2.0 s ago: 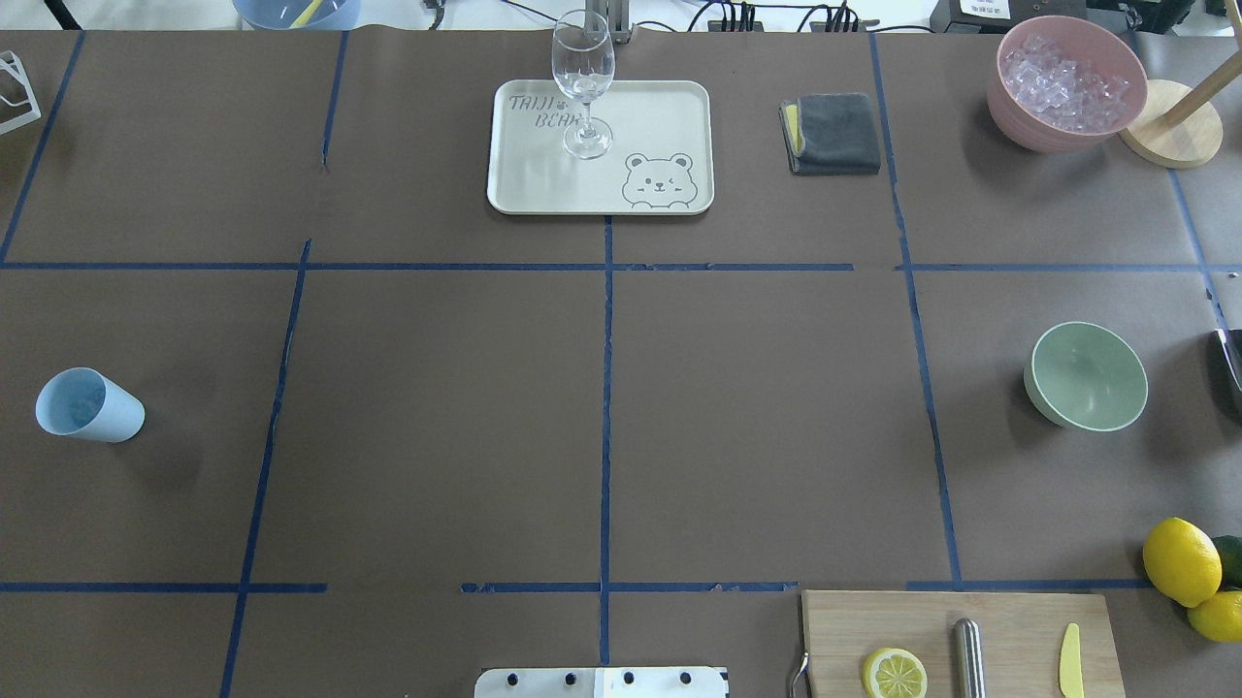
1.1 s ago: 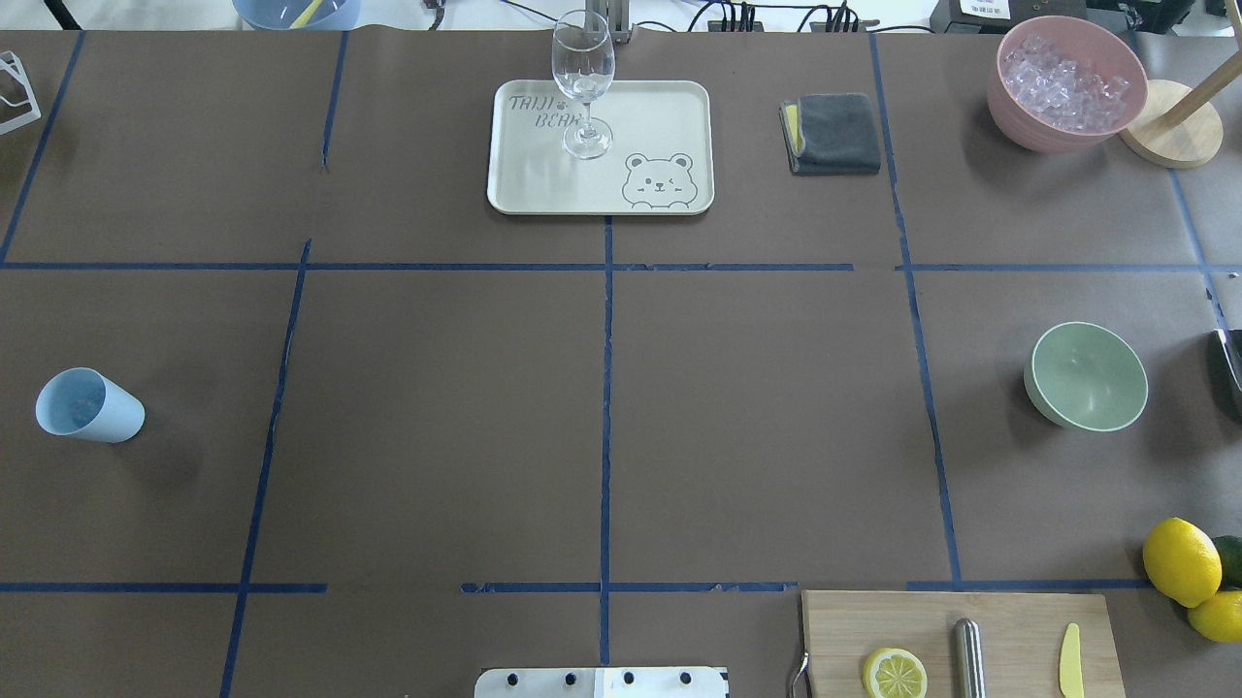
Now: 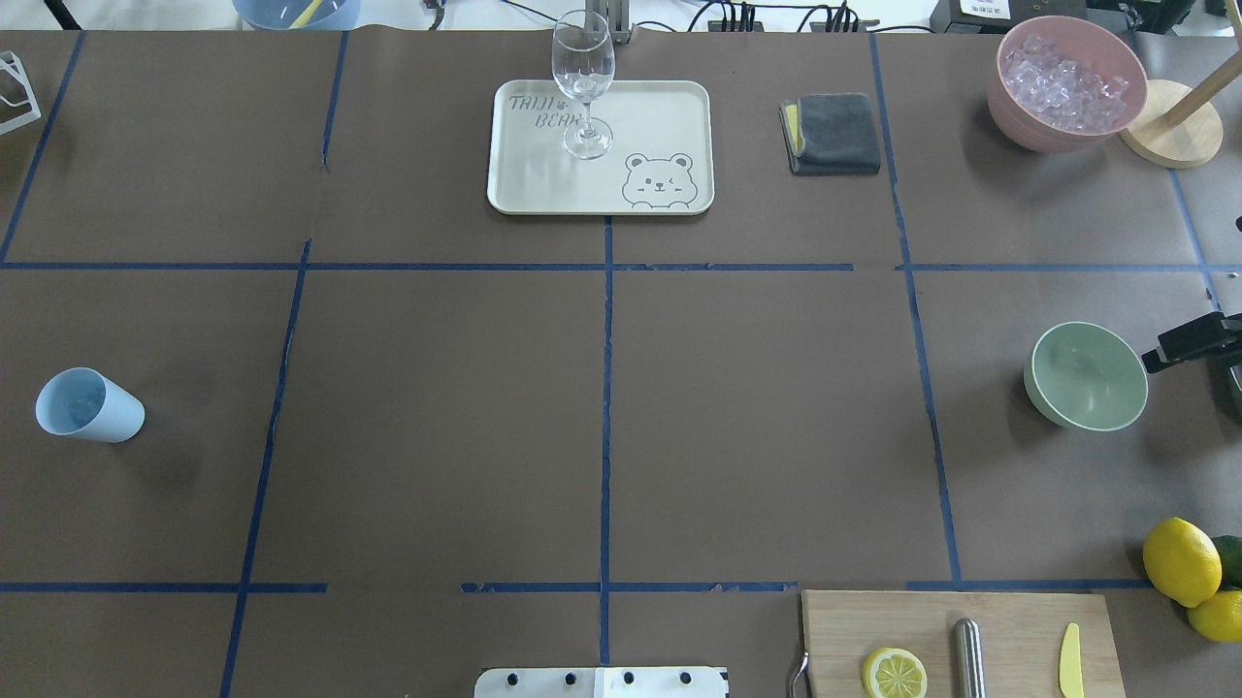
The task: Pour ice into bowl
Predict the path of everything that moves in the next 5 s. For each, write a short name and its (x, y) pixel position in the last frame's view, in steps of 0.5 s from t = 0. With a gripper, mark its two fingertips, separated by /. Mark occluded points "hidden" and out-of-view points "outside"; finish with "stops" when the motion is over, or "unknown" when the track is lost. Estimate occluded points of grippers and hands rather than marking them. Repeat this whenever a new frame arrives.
green bowl: (1085, 376) (1085, 376) (1085, 376) (1078, 380) (1037, 357) (912, 318) (702, 325) (557, 350) (515, 371) (500, 381) (499, 382)
robot's right gripper: (1149, 365)/(1215, 361) (1119, 370)/(1182, 367) (1095, 383)/(1154, 379) (1101, 385)/(1131, 383) (1084, 367)/(1088, 367) (907, 325)/(910, 326) (695, 349)/(699, 351) (608, 376)/(612, 378) (560, 400)/(564, 402) (539, 401)/(550, 405) (511, 326)/(578, 358)

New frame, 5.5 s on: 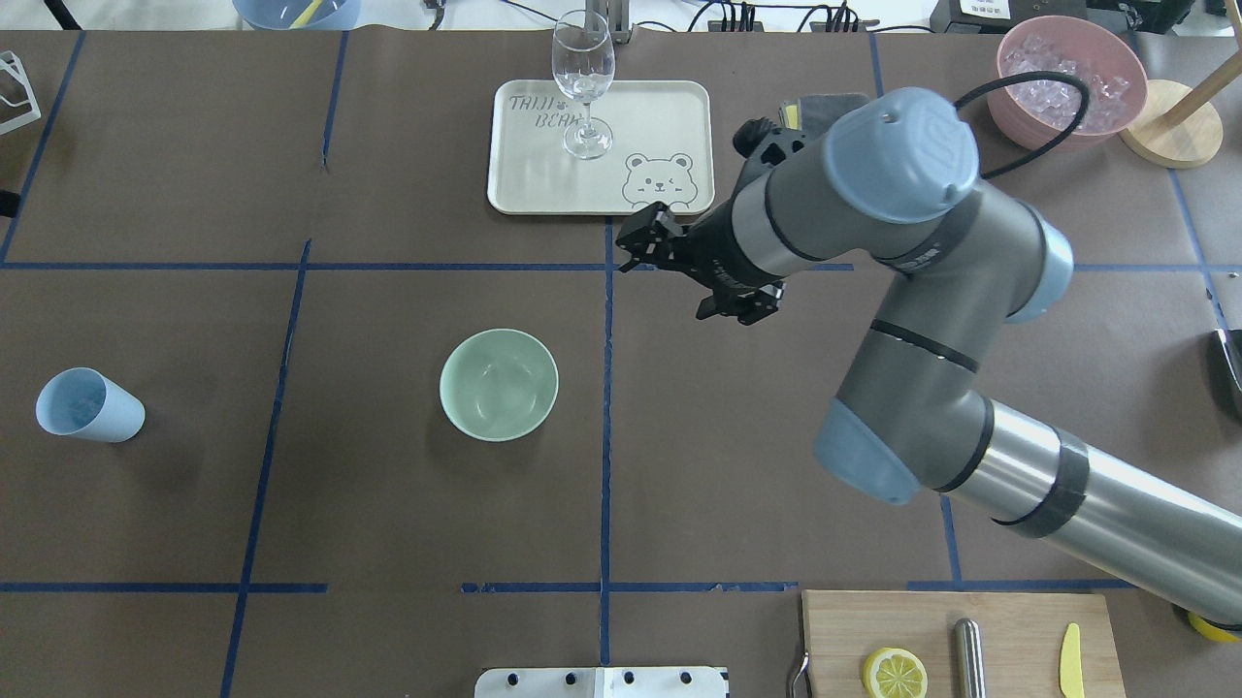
light blue cup: (89, 405) (89, 405) (89, 405) (89, 405) (89, 405) (89, 405) (89, 405) (89, 405) (83, 400) (105, 387) (179, 358)
clear ice cubes: (93, 411) (93, 411) (93, 411) (93, 411) (93, 411) (93, 411) (93, 411) (93, 411) (89, 406) (108, 393) (181, 363)
robot's left gripper: outside/(35, 239) outside/(12, 345) outside/(26, 401) (3, 443)/(78, 451) (32, 436)/(105, 435) (51, 424)/(125, 425) (57, 410)/(134, 415) (60, 406)/(137, 410) (61, 398)/(139, 401) (77, 382)/(135, 386) (132, 336)/(189, 347)
robot's right gripper: (649, 262)/(718, 306) (685, 255)/(752, 299) (688, 257)/(755, 298) (688, 257)/(755, 298) (691, 256)/(758, 298) stops

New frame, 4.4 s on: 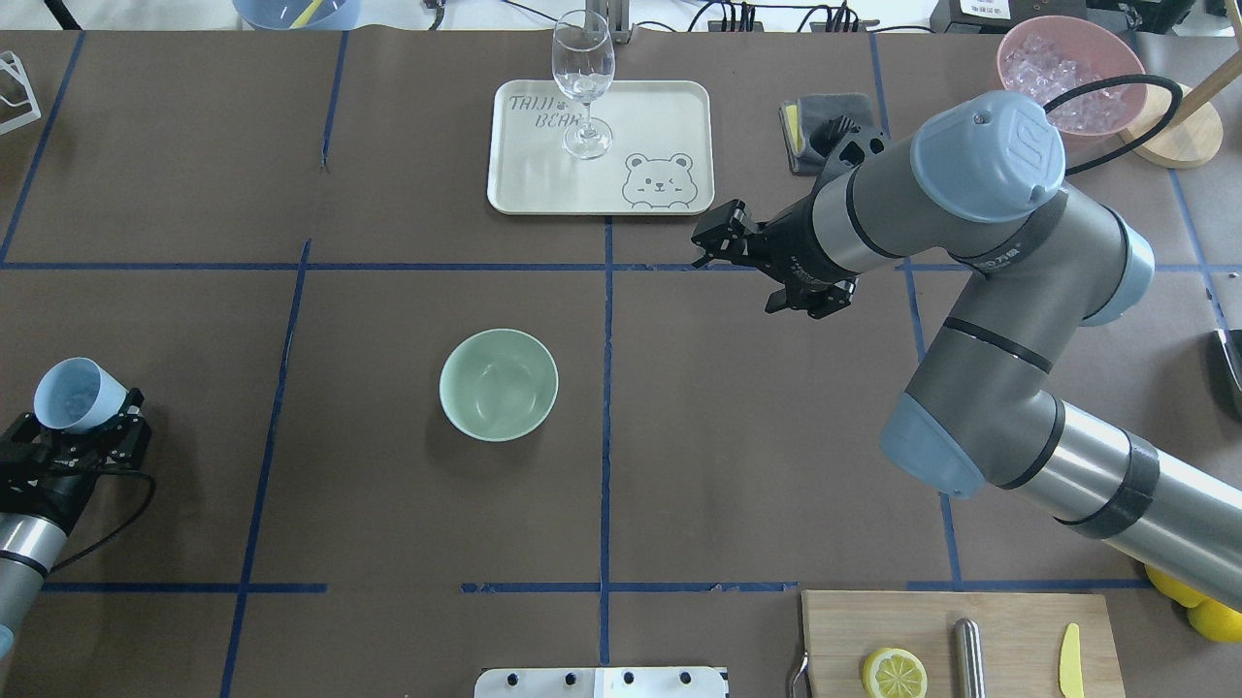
light blue cup: (83, 396) (158, 367) (232, 338) (306, 309) (356, 307) (404, 317) (420, 341) (422, 354) (425, 360) (425, 370) (428, 380)
clear ice cubes: (87, 401) (160, 371) (233, 341) (306, 311) (354, 310) (402, 323) hidden hidden (486, 386) (503, 394) (503, 393)
robot's left gripper: (79, 389)/(136, 392) (107, 350)/(164, 359) (225, 308)/(282, 327) (304, 277)/(362, 306) (317, 272)/(364, 310) (376, 274)/(403, 318) (414, 301)/(413, 346) (422, 313)/(407, 358) (426, 323)/(404, 368) (428, 334)/(399, 378) (427, 348)/(413, 398)
robot's right gripper: (698, 262)/(764, 303) (697, 261)/(764, 302) (719, 261)/(786, 303) (751, 262)/(818, 302) (775, 264)/(842, 301) (782, 267)/(849, 304) (782, 268)/(848, 304) (782, 268)/(849, 305) (783, 268)/(850, 305) (785, 270)/(851, 307) (770, 275)/(836, 311)

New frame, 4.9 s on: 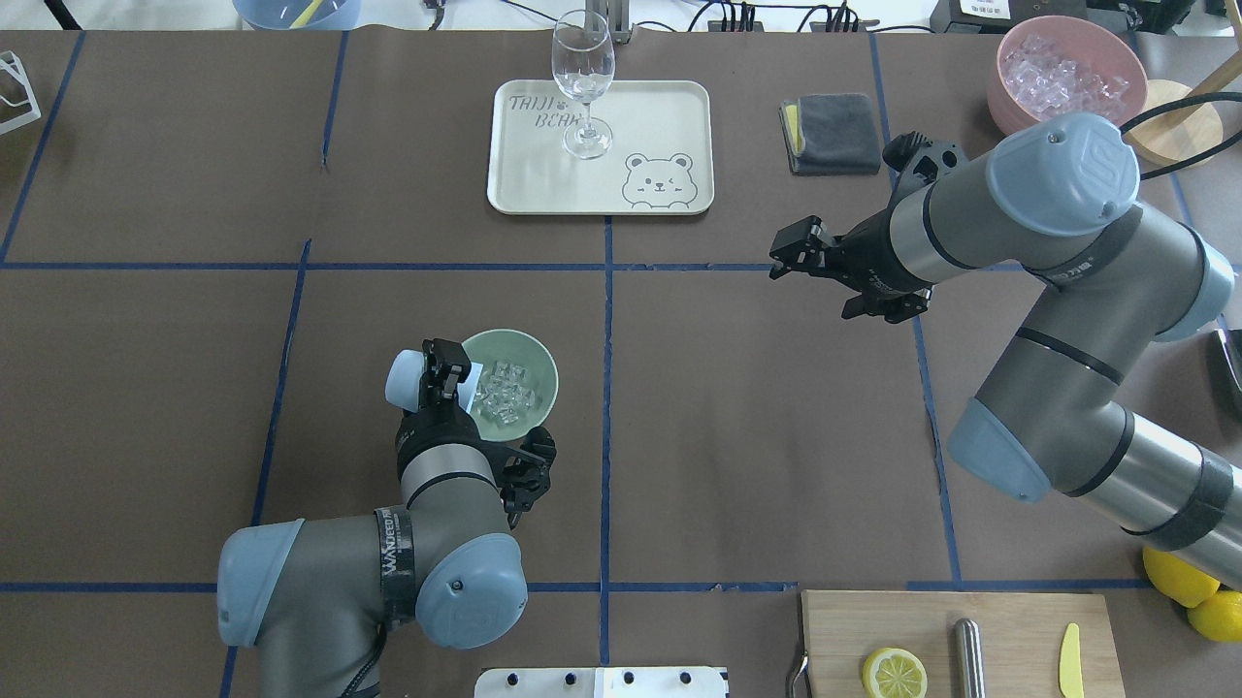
light blue cup: (435, 384) (397, 360) (362, 351) (319, 344) (239, 337) (160, 345) (110, 361) (105, 370) (99, 377) stops
robot's left gripper: (430, 345)/(412, 394) (380, 333)/(397, 385) (323, 346)/(370, 379) (289, 348)/(346, 366) (203, 343)/(262, 348) (113, 342)/(174, 340) (109, 366)/(164, 357) (101, 368)/(157, 359) (91, 377)/(148, 369) (71, 391)/(149, 381) (47, 414)/(125, 412)
robot's right gripper: (775, 273)/(841, 309) (739, 286)/(805, 322) (727, 288)/(794, 324) (724, 288)/(791, 323) (723, 287)/(789, 323) (721, 286)/(788, 322) (719, 285)/(785, 322) (716, 290)/(782, 327) (710, 299)/(778, 334) stops

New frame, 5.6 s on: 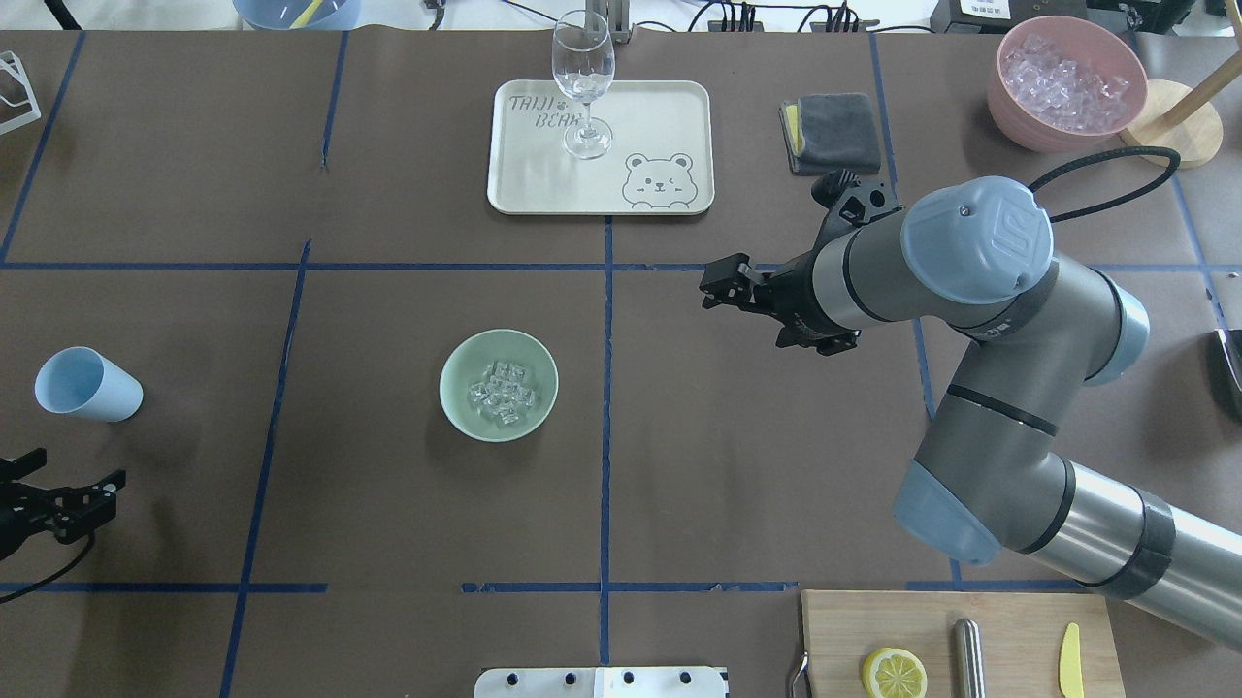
green bowl: (499, 384) (499, 384) (499, 384) (499, 384) (499, 384) (549, 366) (648, 329) (769, 310) (955, 339) (1027, 357) (1014, 367)
clear ice cubes: (503, 392) (503, 392) (503, 392) (503, 392) (503, 392) (549, 374) (642, 340) (757, 322) (937, 352) (1008, 369) (995, 377)
robot's left gripper: (48, 455)/(122, 475) outside/(59, 505) outside outside outside outside outside outside outside stops
robot's right gripper: (708, 302)/(775, 337) (675, 314)/(743, 350) (601, 342)/(670, 379) (544, 363)/(612, 394) (510, 396)/(573, 419) (542, 388)/(550, 391) (673, 335)/(677, 337) (915, 320)/(918, 321) (1079, 344)/(1083, 345) (1056, 368)/(1060, 368) (1041, 367)/(1053, 368)

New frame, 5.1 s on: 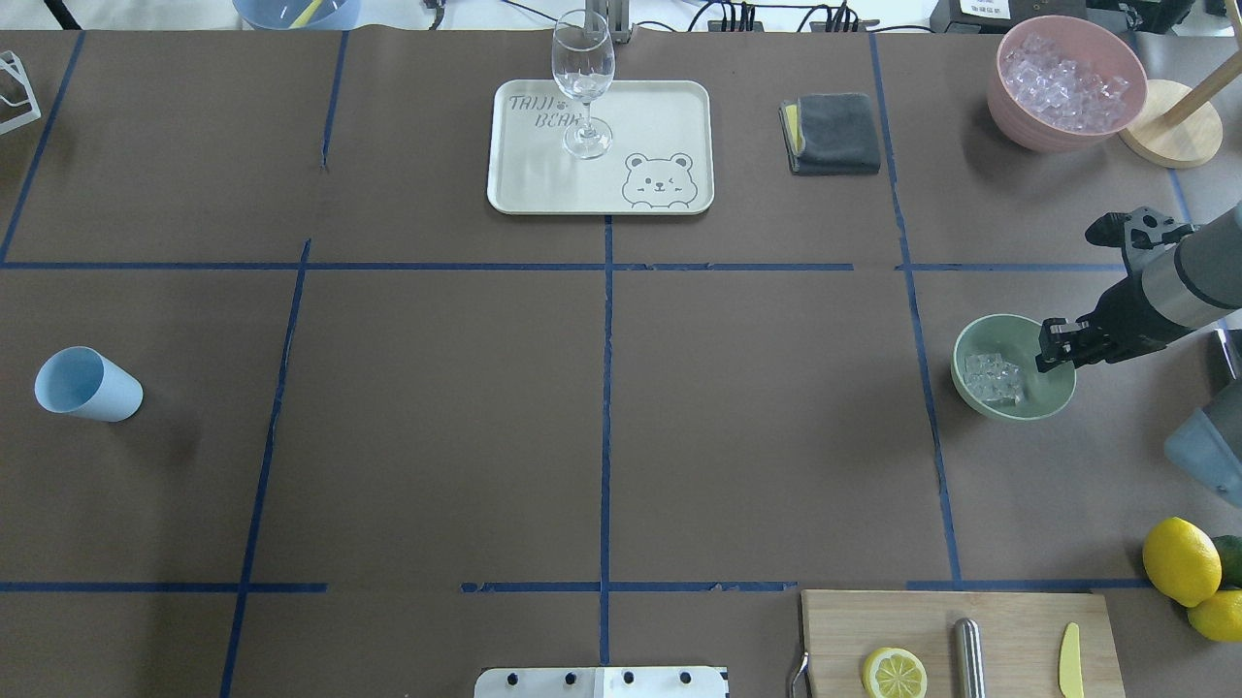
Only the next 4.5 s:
robot's right gripper: (1039, 365)/(1056, 366) (1085, 309)/(1143, 317) outside outside outside outside outside outside outside outside

